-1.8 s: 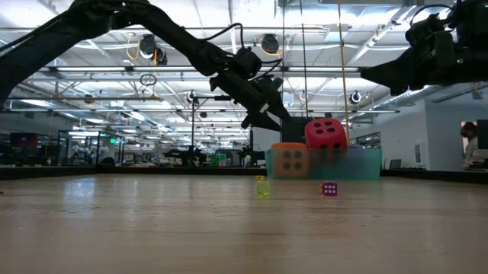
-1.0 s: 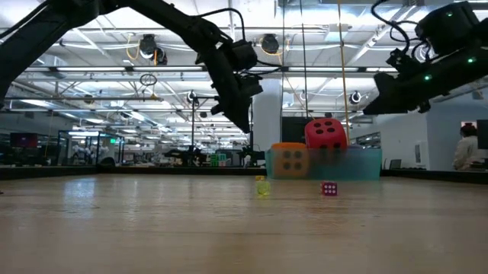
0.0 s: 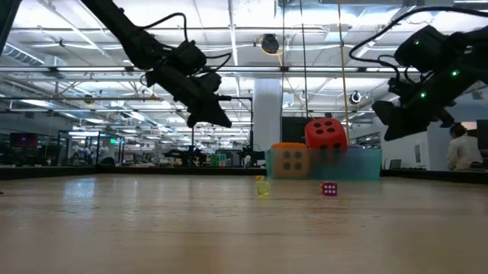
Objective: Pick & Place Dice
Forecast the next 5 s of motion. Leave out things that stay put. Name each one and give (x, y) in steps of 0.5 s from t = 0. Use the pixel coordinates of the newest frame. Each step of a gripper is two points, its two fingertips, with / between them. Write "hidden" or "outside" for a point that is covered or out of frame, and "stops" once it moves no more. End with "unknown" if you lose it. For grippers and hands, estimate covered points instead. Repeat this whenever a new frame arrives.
translucent teal bin: (324, 164) (315, 164) (306, 164) (295, 164) (279, 164) (269, 164) stops
large red die: (326, 138) (316, 137) (307, 137) (296, 137) (279, 137) (269, 137) stops
large orange die: (290, 161) (280, 161) (271, 161) (260, 161) (244, 161) (234, 161) stops
robot's left gripper: (232, 125)/(233, 125) (234, 134)/(234, 134) (223, 143)/(223, 143) (220, 145)/(221, 145) (217, 149)/(217, 149) (218, 139)/(218, 139) (184, 76)/(184, 76) (156, 70)/(156, 70) (158, 78)/(158, 78) (156, 84)/(156, 83) (157, 83)/(157, 83)
robot's right gripper: (386, 137)/(386, 137) (376, 149)/(376, 149) (357, 154)/(357, 154) (341, 157)/(341, 157) (324, 155)/(324, 155) (321, 150)/(321, 150) (325, 87)/(325, 87) (331, 44)/(331, 44) (345, 73)/(345, 73) (352, 86)/(351, 86) (320, 94)/(317, 94)

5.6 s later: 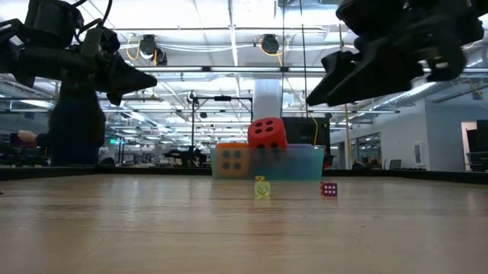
small purple die: (329, 189) (329, 189) (330, 189) (330, 189) (329, 190) (328, 190) (328, 190) (325, 189) (321, 123) (316, 13) hidden
small red die: (326, 187) (326, 187) (321, 185) (280, 179) (204, 186) stops
robot's right gripper: (325, 101)/(309, 102) (338, 155)/(320, 151) (330, 170)/(317, 165) (332, 183)/(318, 178) (333, 164)/(317, 162) (333, 180)/(318, 177) (331, 194)/(319, 190) (328, 194)/(322, 193) (312, 146)/(308, 146) (316, 10)/(313, 14) outside

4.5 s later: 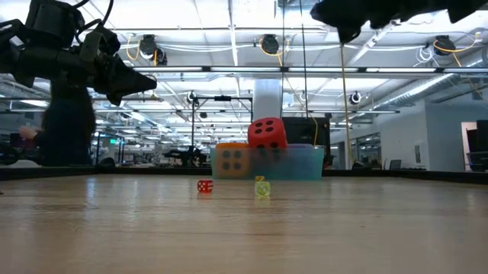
robot's left gripper: (157, 84)/(157, 83) (157, 84)/(157, 83) (157, 84)/(157, 83) (157, 84)/(157, 83) (158, 85)/(157, 84) (157, 85)/(157, 84) (158, 85)/(157, 84) (158, 85)/(157, 83) (165, 84)/(165, 83) (237, 59)/(237, 58) (283, 83)/(283, 83)
robot's right gripper: (316, 10)/(313, 14) outside (370, 17)/(367, 20) (371, 45)/(369, 48) (329, 70)/(330, 71) (306, 129)/(307, 129) (307, 149)/(311, 148) (302, 143)/(308, 141) (298, 139)/(299, 132) (293, 133)/(293, 125) (288, 127)/(288, 121)

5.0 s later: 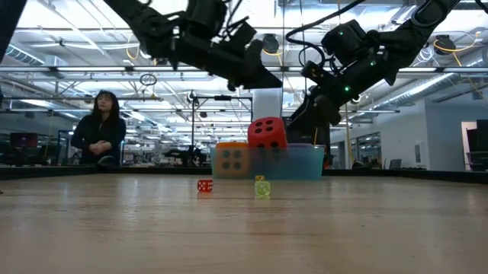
robot's left gripper: (283, 83)/(283, 83) (296, 103)/(296, 103) (289, 116)/(289, 116) (274, 48)/(274, 48) (197, 22)/(197, 22) (167, 52)/(167, 52) (165, 55)/(165, 55) (162, 61)/(162, 61) (162, 60)/(162, 59) (176, 32)/(176, 32) (207, 96)/(201, 89)
robot's right gripper: (288, 127)/(288, 121) (285, 124)/(287, 119) (287, 111)/(289, 107) (302, 104)/(304, 103) (332, 45)/(332, 46) (343, 56)/(343, 56) (352, 71)/(352, 71) (357, 82)/(357, 82) (358, 78)/(358, 78) stops

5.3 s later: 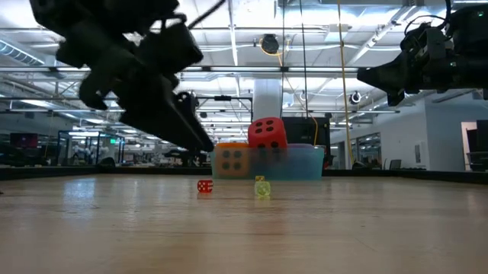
small red die: (205, 186) (205, 186) (205, 186) (205, 186) (206, 186) (206, 164) (194, 73) (158, 65) (130, 68) (165, 82) (222, 100)
robot's left gripper: (214, 148)/(201, 147) (214, 187)/(202, 189) (209, 201)/(196, 206) (196, 211)/(180, 215) (191, 214)/(176, 218) (194, 203)/(189, 203) (207, 47)/(204, 44) (152, 10)/(149, 7) (135, 69)/(133, 65) (168, 78)/(170, 76) (228, 111)/(231, 111)
robot's right gripper: (358, 78)/(358, 78) (358, 78)/(358, 78) (358, 79)/(358, 79) (358, 79)/(358, 79) (358, 79)/(358, 79) (358, 79)/(358, 79) (358, 80)/(358, 80) (357, 80)/(357, 80) (357, 79)/(357, 79) (358, 62)/(358, 62) (358, 63)/(358, 63)

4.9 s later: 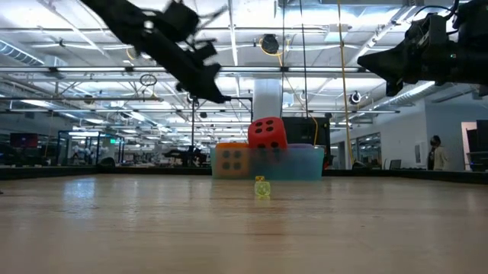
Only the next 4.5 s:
robot's left gripper: (222, 102)/(224, 102) (242, 140)/(246, 139) (233, 139)/(249, 135) (221, 47)/(226, 41) outside (125, 17)/(125, 17) (122, 39)/(122, 39) (132, 36)/(132, 36) (133, 40)/(132, 38) (133, 40)/(132, 38)
robot's right gripper: (358, 63)/(358, 63) (358, 63)/(358, 63) (358, 63)/(358, 63) (358, 66)/(358, 66) (358, 66)/(358, 66) (356, 72)/(356, 72) (355, 77)/(355, 77) (352, 68)/(352, 68) (333, 56)/(332, 57) (307, 36)/(301, 43)

